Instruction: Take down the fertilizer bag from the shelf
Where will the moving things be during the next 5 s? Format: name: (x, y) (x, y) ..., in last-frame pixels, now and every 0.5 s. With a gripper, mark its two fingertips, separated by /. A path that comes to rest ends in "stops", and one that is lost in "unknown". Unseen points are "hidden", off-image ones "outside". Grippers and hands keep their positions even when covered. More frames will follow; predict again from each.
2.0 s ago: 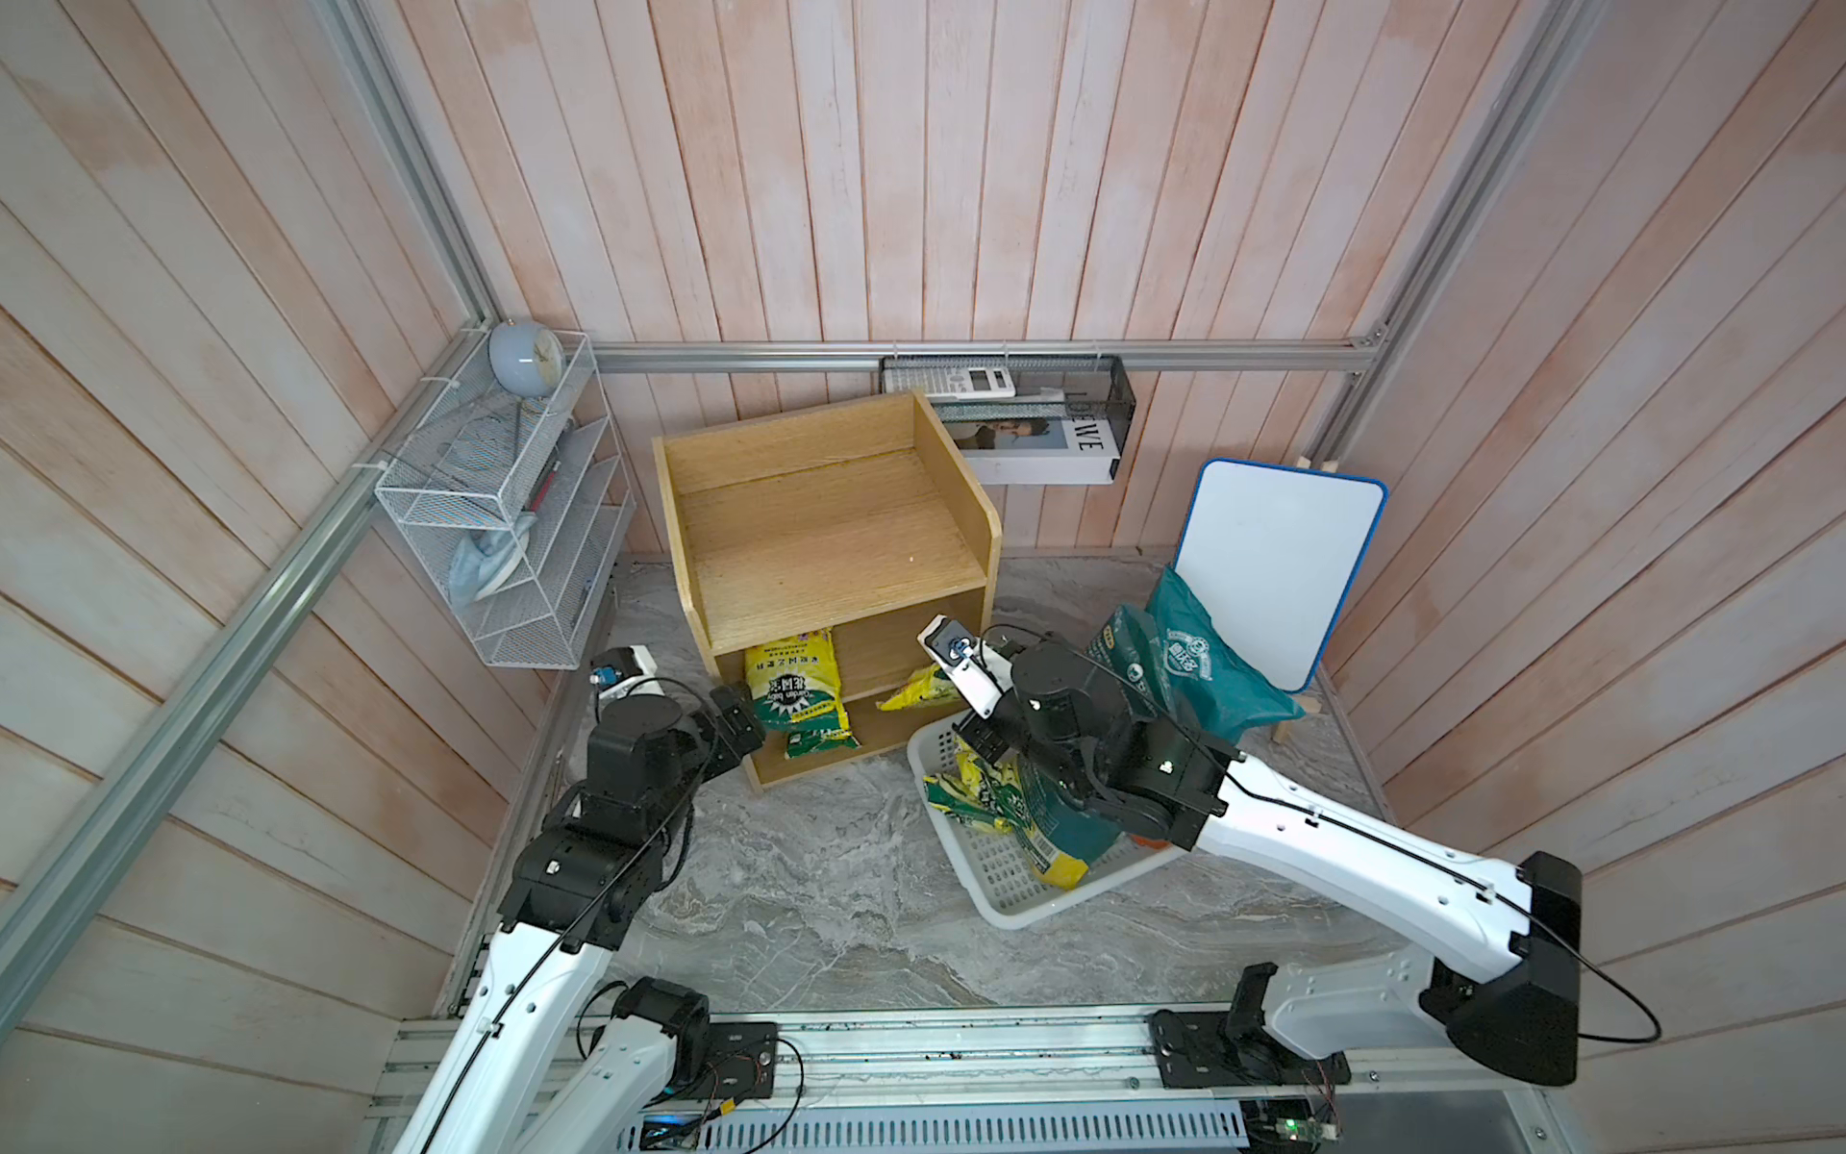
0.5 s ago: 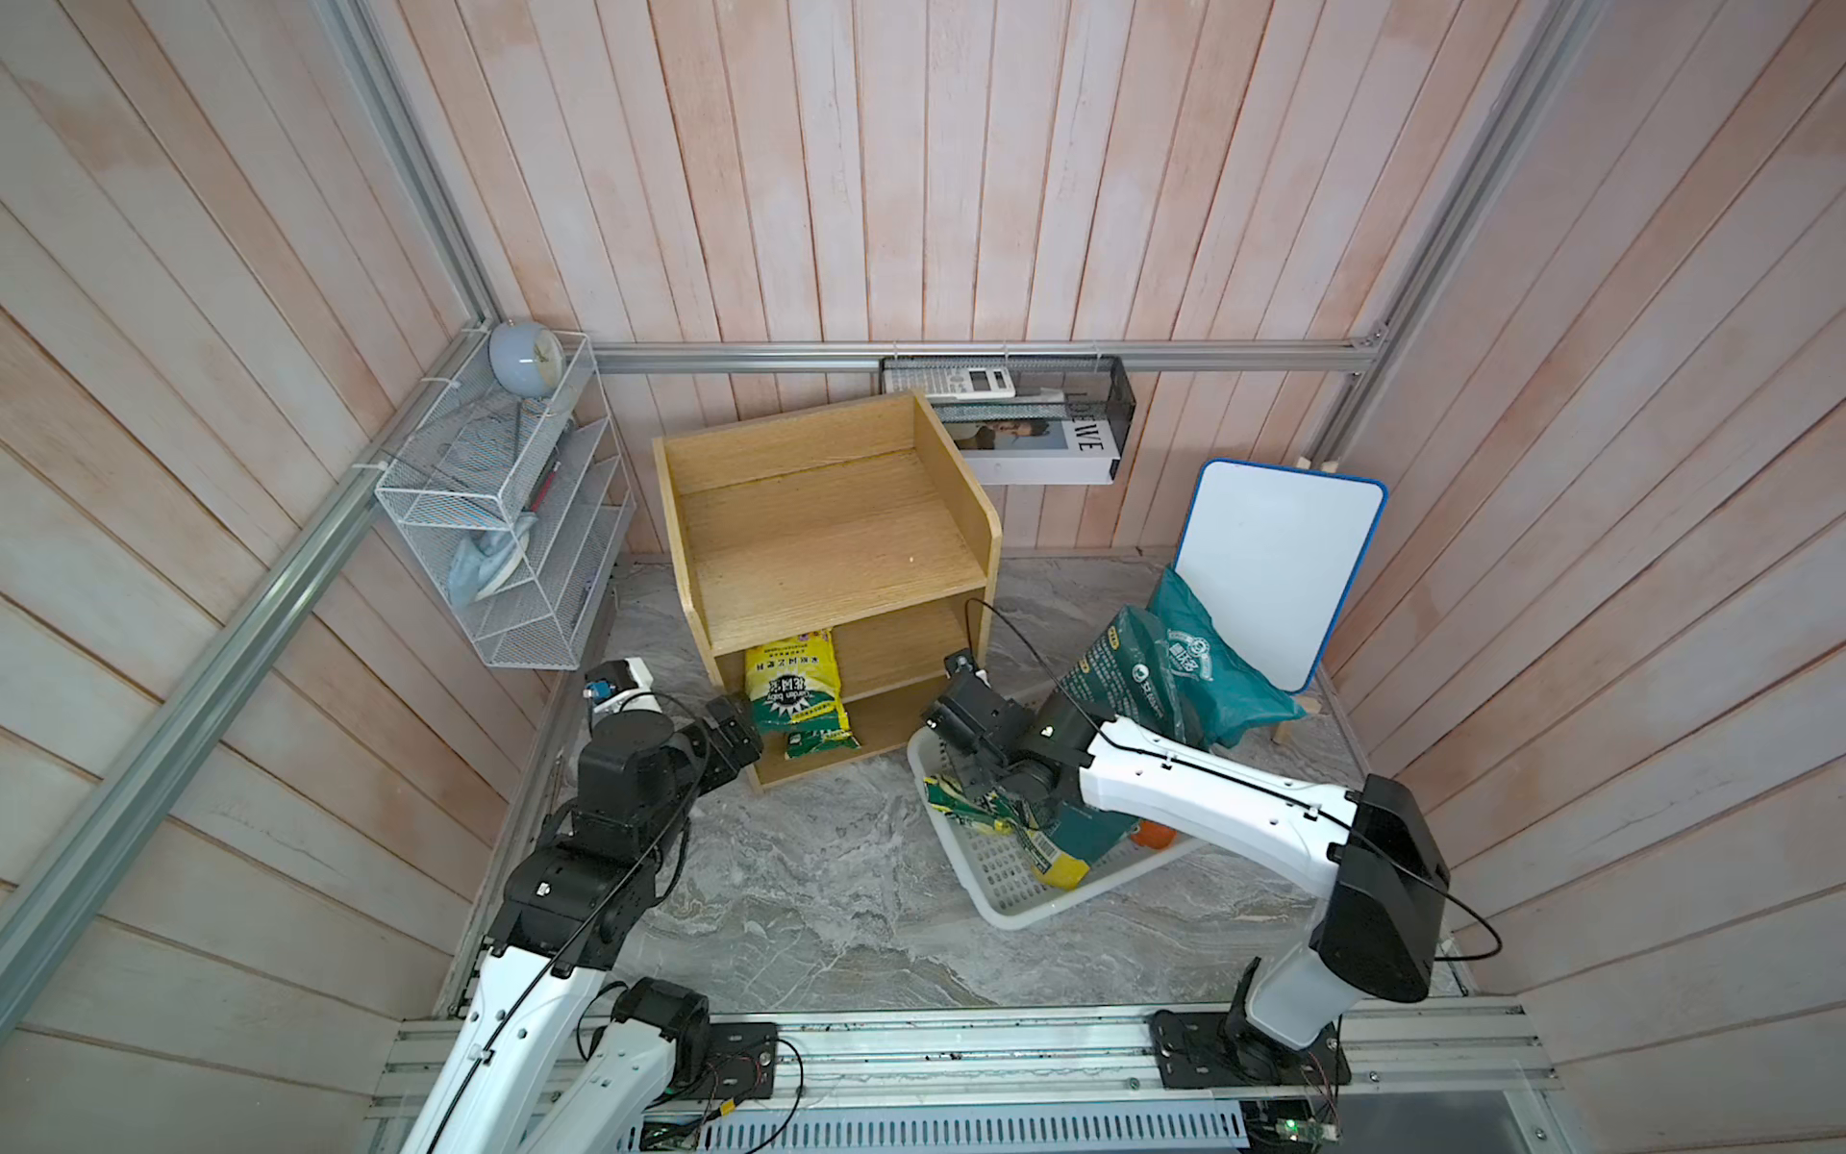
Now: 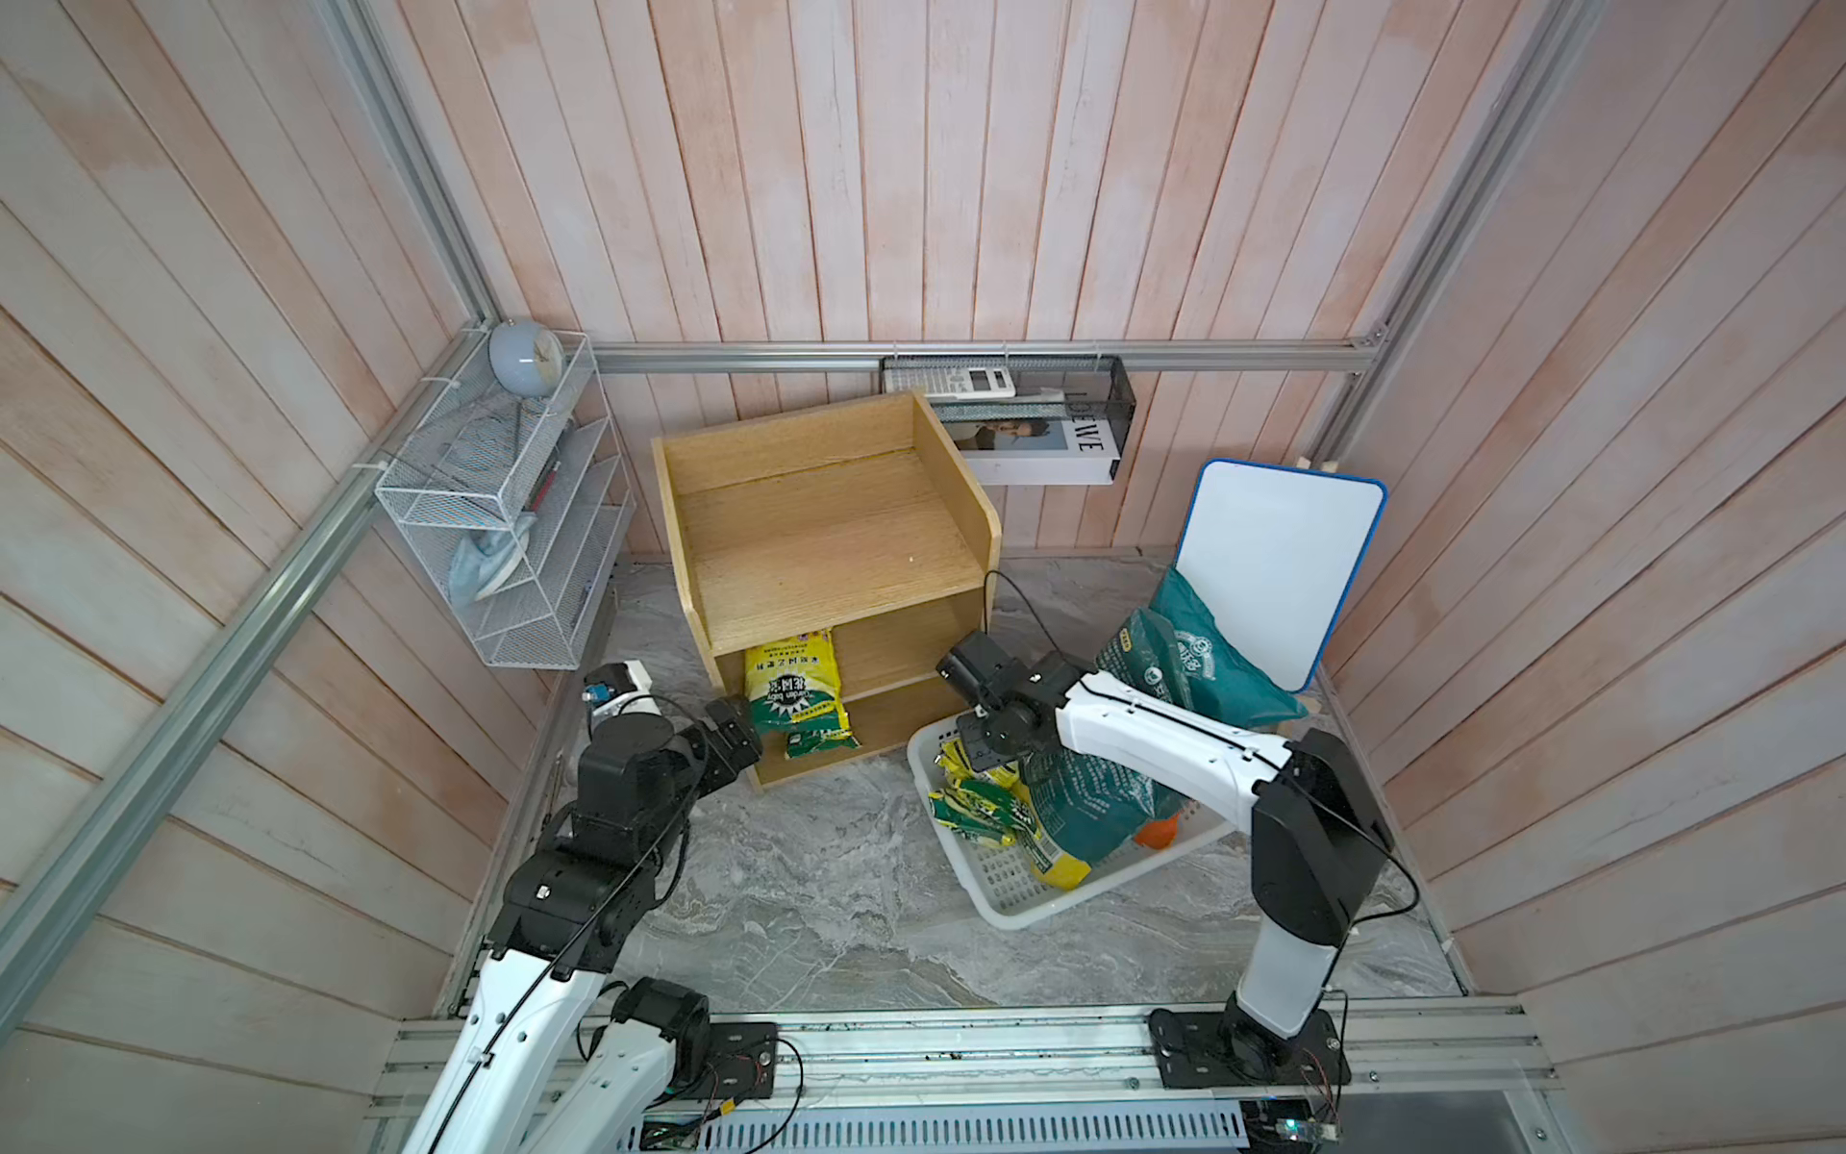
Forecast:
small yellow fertilizer bag: (981, 773) (997, 810) stops
white plastic basket: (1061, 796) (1087, 828) stops
large teal sack: (1148, 713) (1170, 739) stops
green and yellow packet: (978, 814) (1008, 858) (1021, 871) stops
robot's right gripper: (995, 750)/(996, 749) (994, 790)/(1022, 773) (947, 774)/(984, 733) (831, 812)/(839, 733) (780, 755)/(780, 689) (784, 728)/(788, 674) (861, 656)/(897, 625) (852, 701)/(875, 703) (833, 648)/(850, 659) (838, 657)/(856, 672) (810, 664)/(821, 672)

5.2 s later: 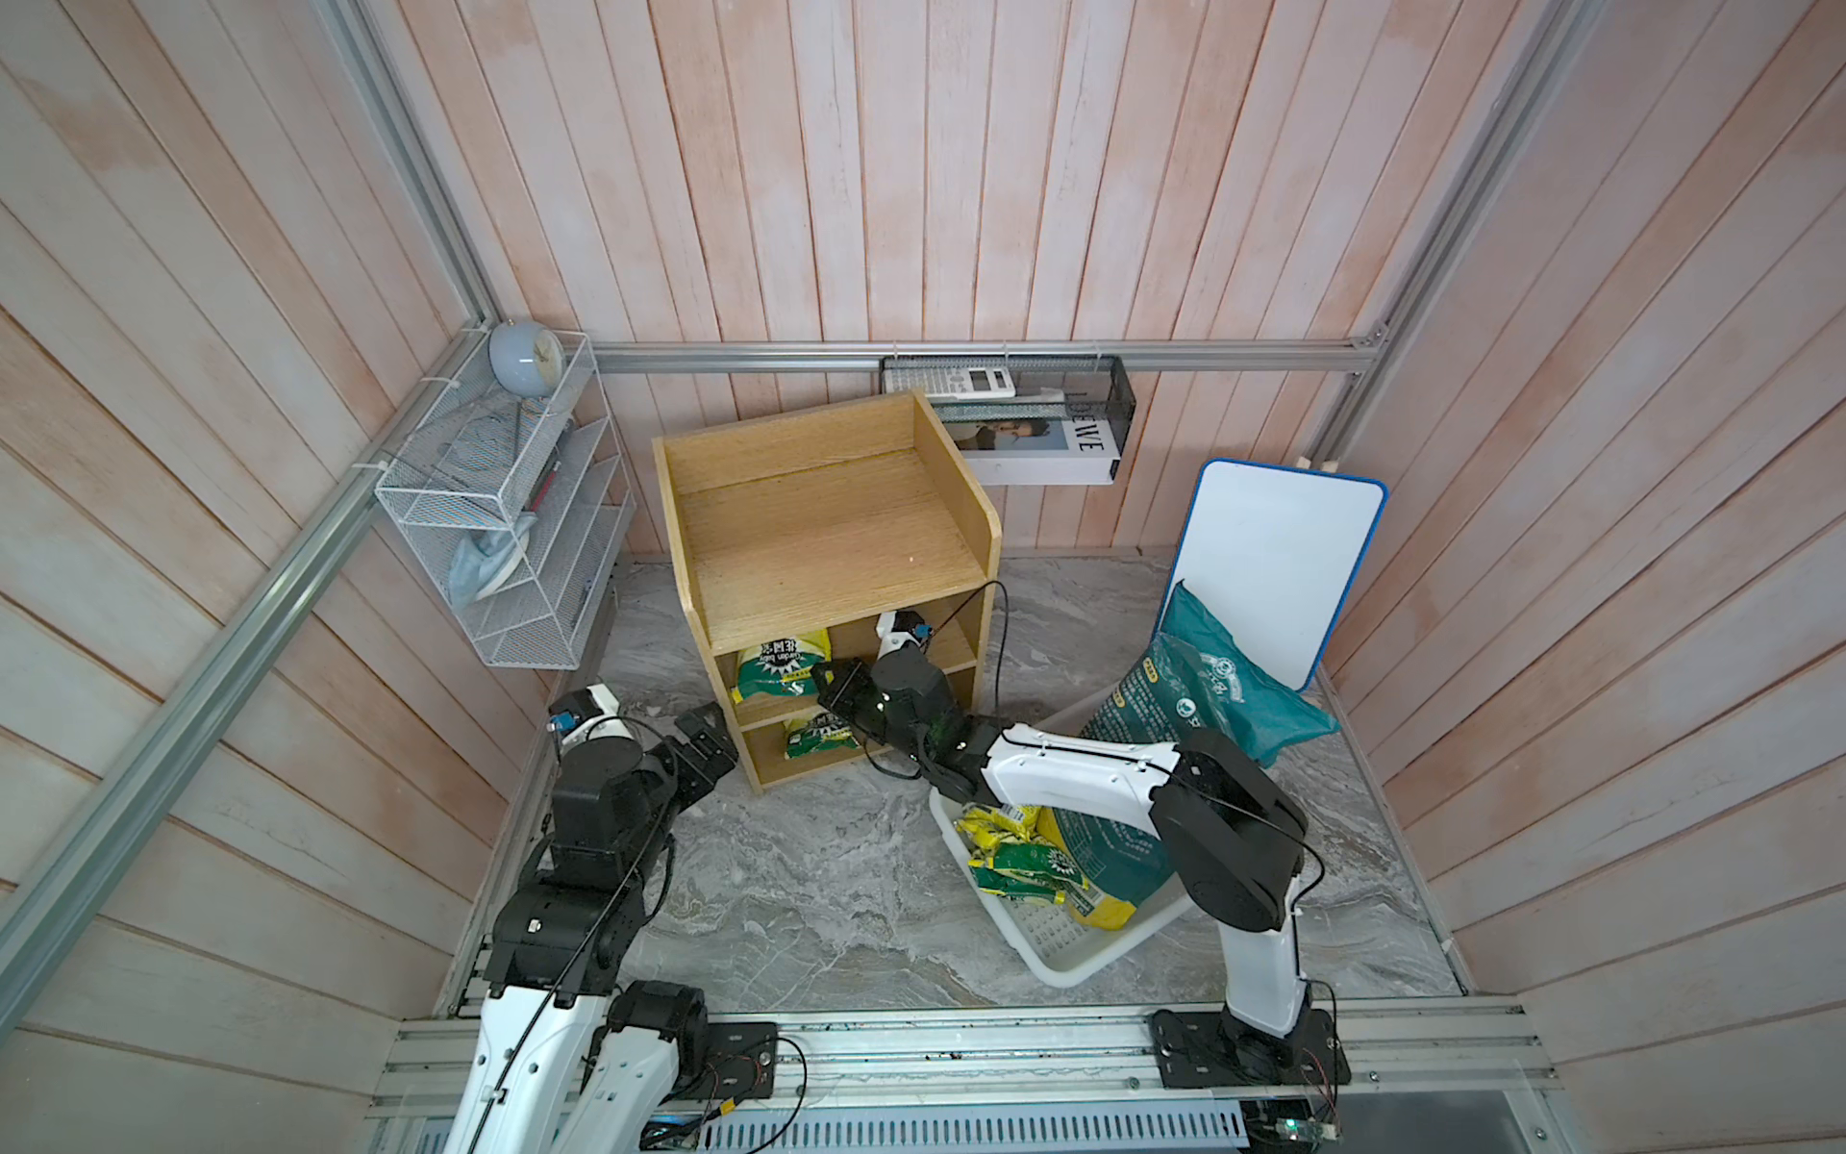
yellow and green fertilizer bag: (782, 661) (782, 678) (842, 707) (1015, 756) (1018, 780) (1002, 799) (1000, 800) (1001, 793) stops
robot's left gripper: (654, 754)/(718, 708) (649, 757)/(713, 711) (647, 758)/(713, 711) (661, 748)/(719, 699) (667, 745)/(722, 696) (668, 750)/(724, 700) (662, 754)/(720, 705) (659, 753)/(719, 704) (644, 766)/(701, 711) (607, 778)/(662, 715) (606, 775)/(662, 713)
robot's right gripper: (813, 669)/(814, 670) (804, 671)/(806, 672) (833, 673)/(835, 672) (1005, 735)/(1009, 733) (1019, 760)/(1022, 758) (1003, 774)/(1007, 773) (987, 765)/(990, 763) (1008, 770)/(1023, 763) (907, 806)/(927, 764) (845, 819)/(840, 775) (805, 757)/(804, 716)

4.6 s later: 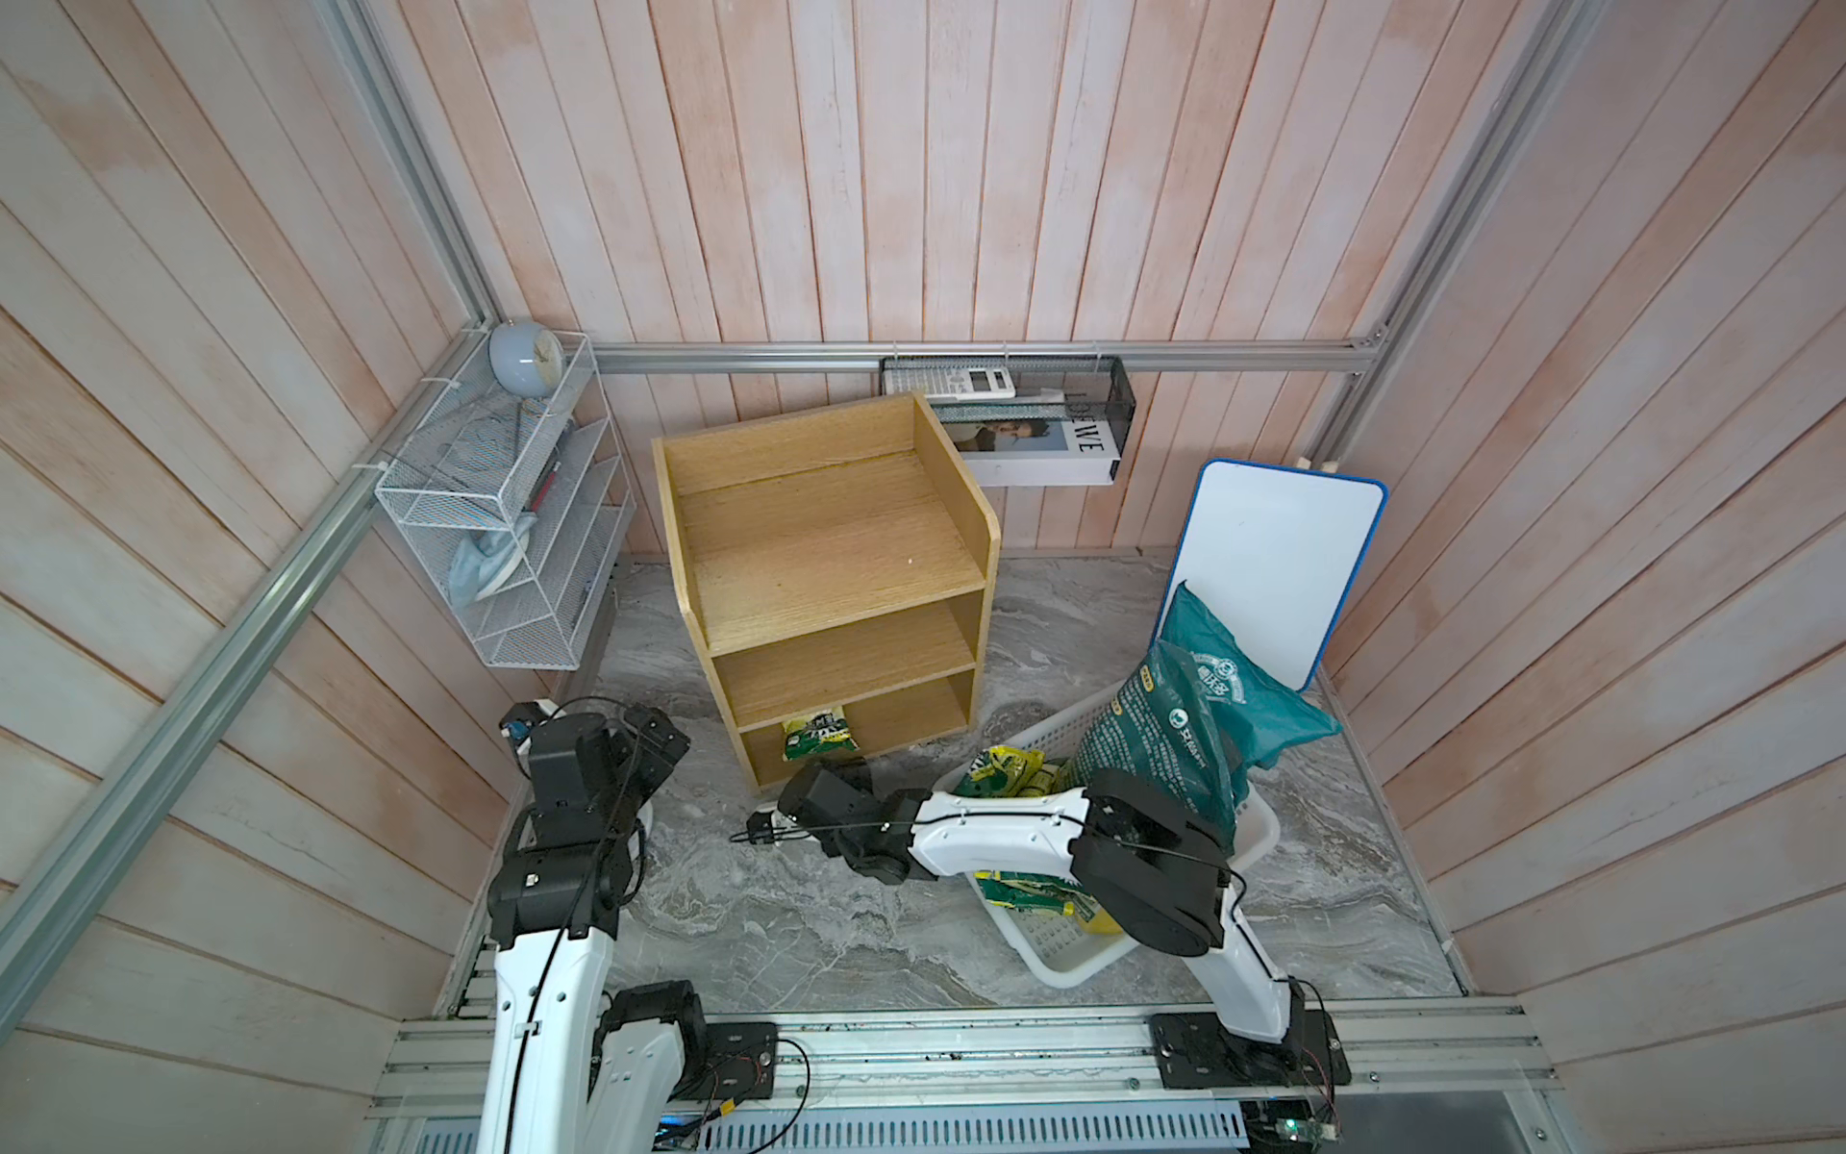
yellow and green fertilizer bag: (816, 724) (816, 724) (818, 726) (820, 765) (822, 814) (949, 802) (1056, 822) (1087, 872) (1095, 904) (1087, 906) (1079, 903)
robot's right gripper: (833, 806)/(827, 764) (807, 761)/(805, 721) (806, 774)/(806, 738) (813, 752)/(813, 751) (835, 771)/(836, 769) (970, 757)/(971, 755) (1087, 785)/(1088, 783) (1106, 859)/(1107, 857) (1086, 875)/(1087, 874) (1061, 845)/(1062, 844) (1043, 844)/(1058, 831)

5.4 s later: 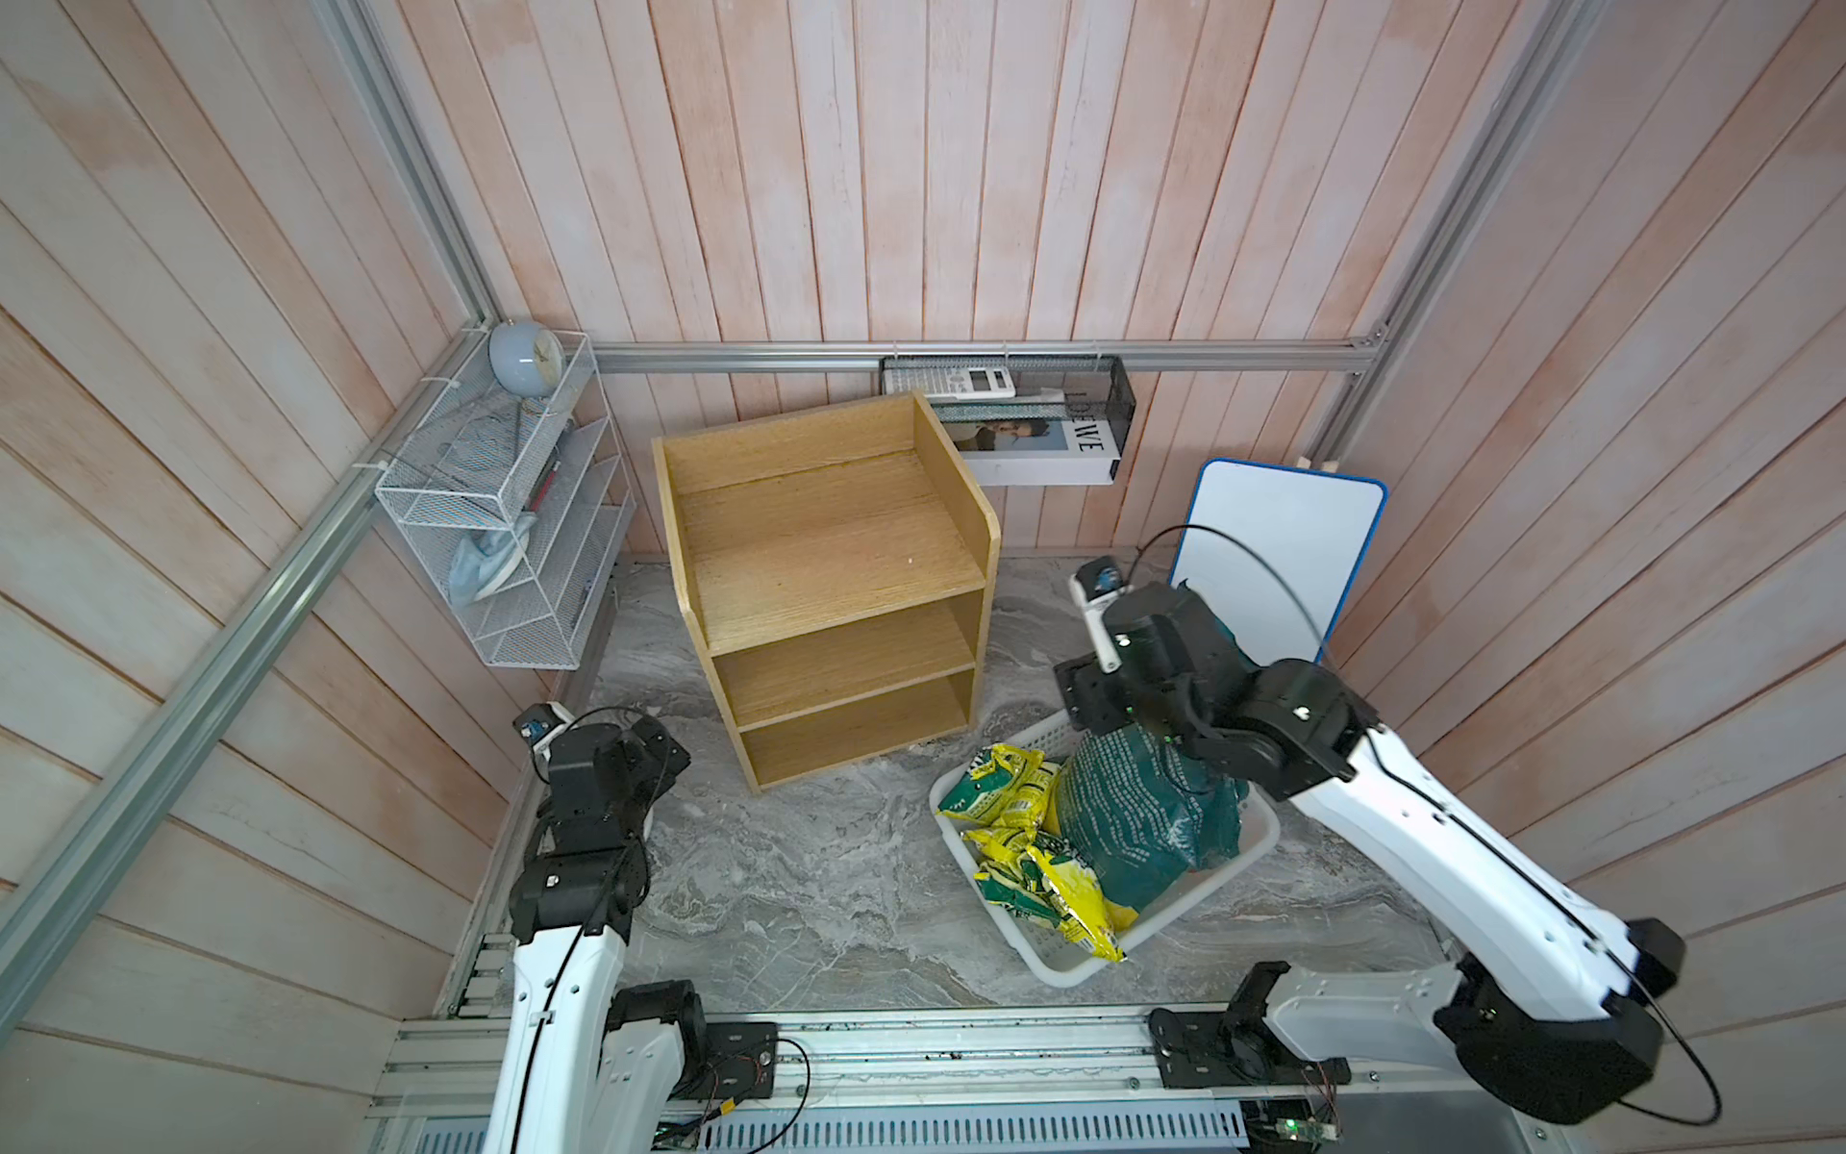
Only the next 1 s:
robot's left gripper: (587, 781)/(654, 726) (576, 760)/(650, 718) (613, 723)/(681, 692)
robot's right gripper: (1058, 672)/(1123, 645) (1343, 678)/(1421, 718) (1229, 717)/(1287, 741)

